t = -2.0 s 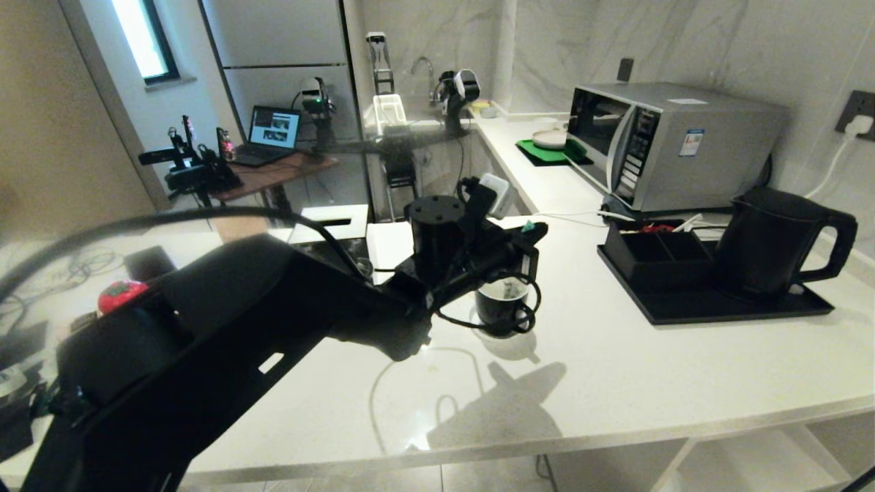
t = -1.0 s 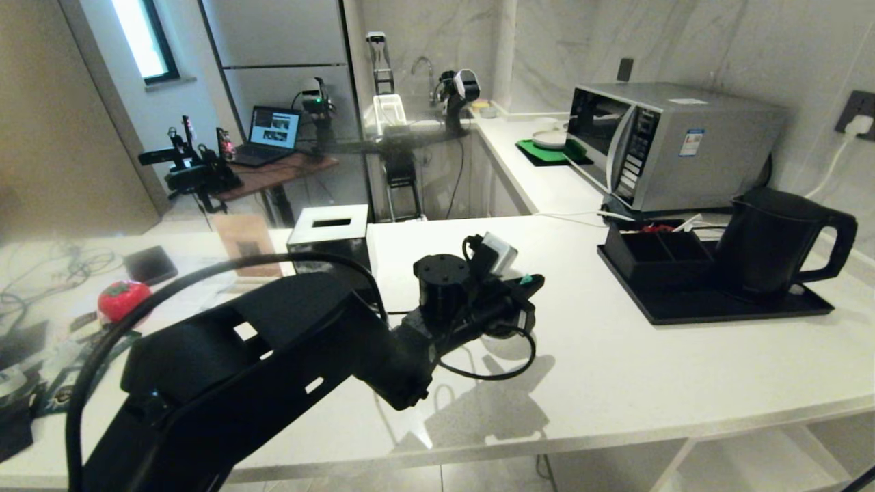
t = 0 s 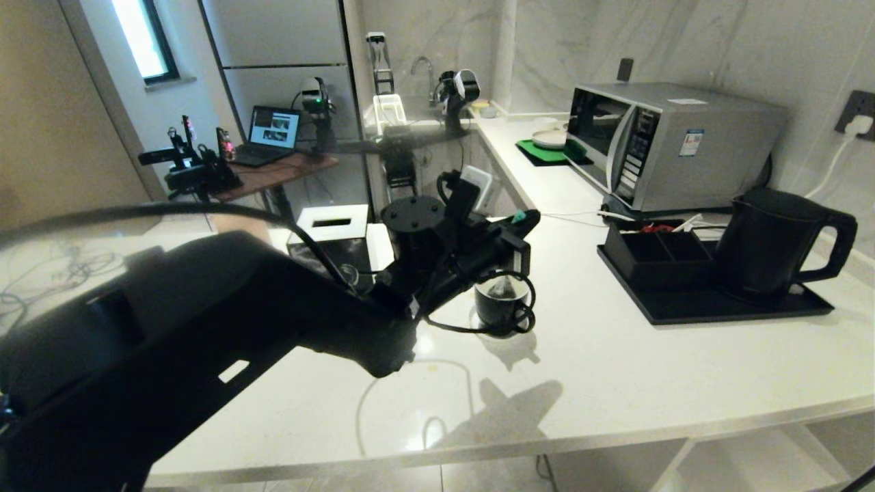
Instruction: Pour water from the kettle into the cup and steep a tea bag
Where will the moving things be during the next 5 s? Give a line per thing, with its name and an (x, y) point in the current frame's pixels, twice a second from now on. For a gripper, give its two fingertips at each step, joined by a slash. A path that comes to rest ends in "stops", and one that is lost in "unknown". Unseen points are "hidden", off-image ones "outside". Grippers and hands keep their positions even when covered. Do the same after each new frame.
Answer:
tea bag: (503, 288) (503, 282) (503, 283) (503, 295) hidden hidden hidden hidden (473, 260) (451, 234) (425, 205)
robot's left gripper: (535, 213)/(537, 214) (533, 195)/(535, 195) (532, 199)/(534, 199) (536, 218)/(538, 218) (541, 239)/(542, 239) (533, 251)/(534, 252) (522, 244)/(523, 245) (527, 211)/(529, 212) (509, 178)/(511, 178) (491, 139)/(493, 139) (443, 100)/(444, 100)

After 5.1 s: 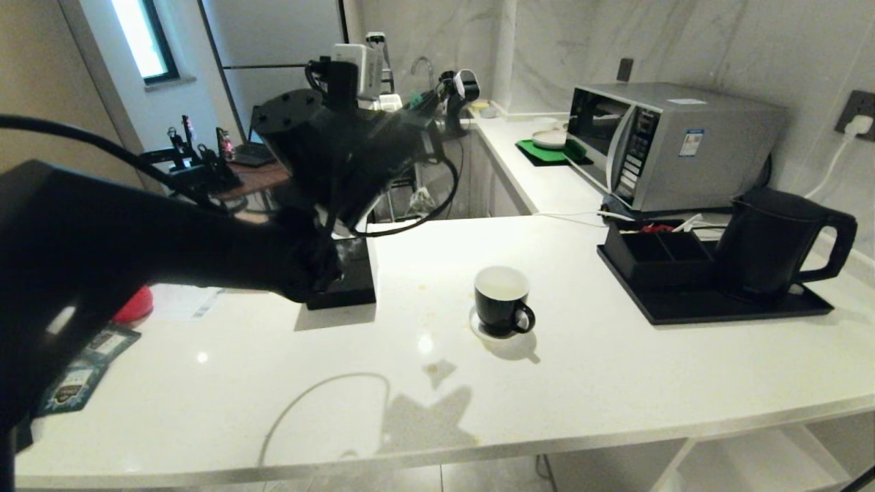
tea bag: (421, 201) (386, 194) (352, 187) (318, 199) (320, 214) (318, 223) (316, 225) (314, 215) (311, 202) (318, 204) (328, 212)
robot's left gripper: (434, 97)/(436, 97) (382, 90)/(383, 90) (344, 89)/(346, 89) (323, 106)/(325, 106) (316, 128)/(318, 128) (323, 145)/(324, 146) (320, 150)/(322, 150) (314, 124)/(316, 124) (305, 122)/(307, 122) (312, 124)/(313, 124) (326, 132)/(327, 132)

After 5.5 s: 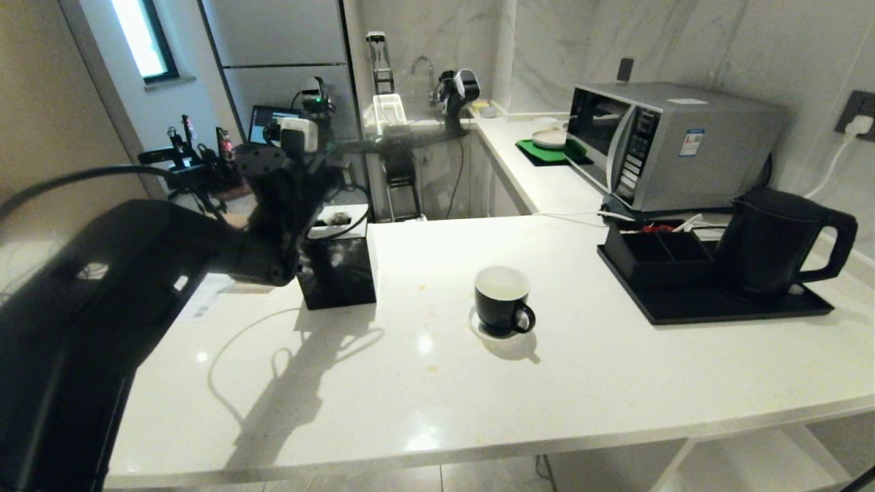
robot's left gripper: (339, 145)/(340, 146) (342, 155)/(343, 155) (335, 155)/(337, 155) (334, 163)/(335, 163) (343, 166)/(344, 166) (332, 151)/(333, 151) (331, 152)/(332, 152) (333, 155)/(334, 155) (333, 157)/(335, 157) (330, 157)/(337, 157) (316, 154)/(350, 156)

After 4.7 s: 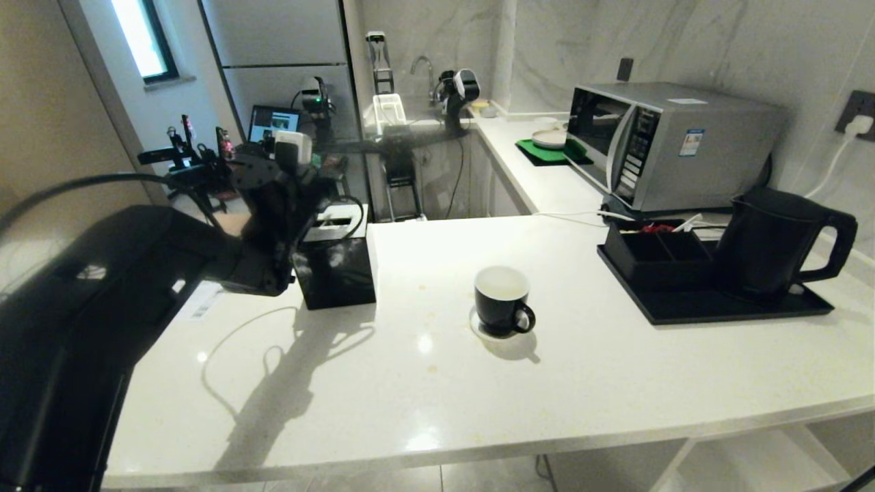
robot's left gripper: (324, 156)/(343, 157) (313, 154)/(352, 156) (307, 151)/(355, 153) (303, 152)/(352, 154) (301, 151)/(353, 154) (303, 154)/(352, 156) (321, 152)/(328, 152) (307, 133)/(308, 133) (287, 111)/(289, 111) (271, 109)/(273, 109) (255, 129)/(257, 129)

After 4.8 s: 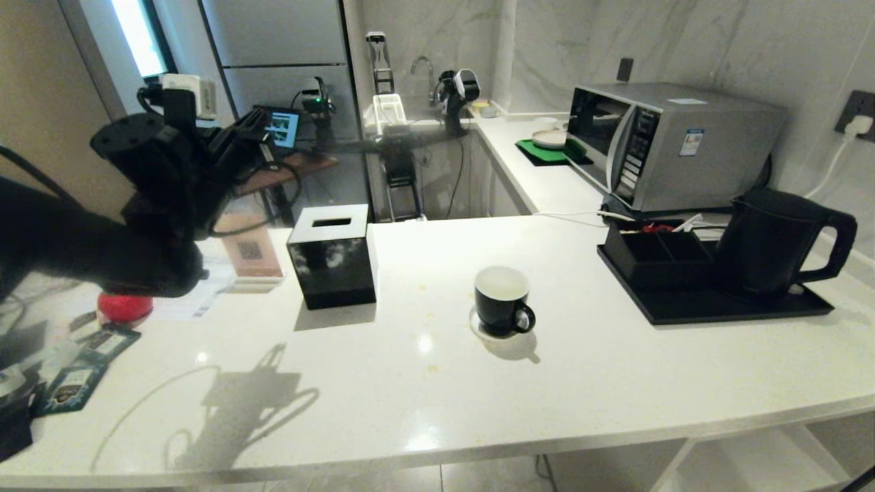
robot's left gripper: (261, 117)/(263, 117) (240, 147)/(242, 147) (229, 170)/(231, 170) (249, 220)/(251, 220) (227, 307)/(229, 307) (174, 368)/(176, 368) (137, 457)/(139, 458) outside outside stops

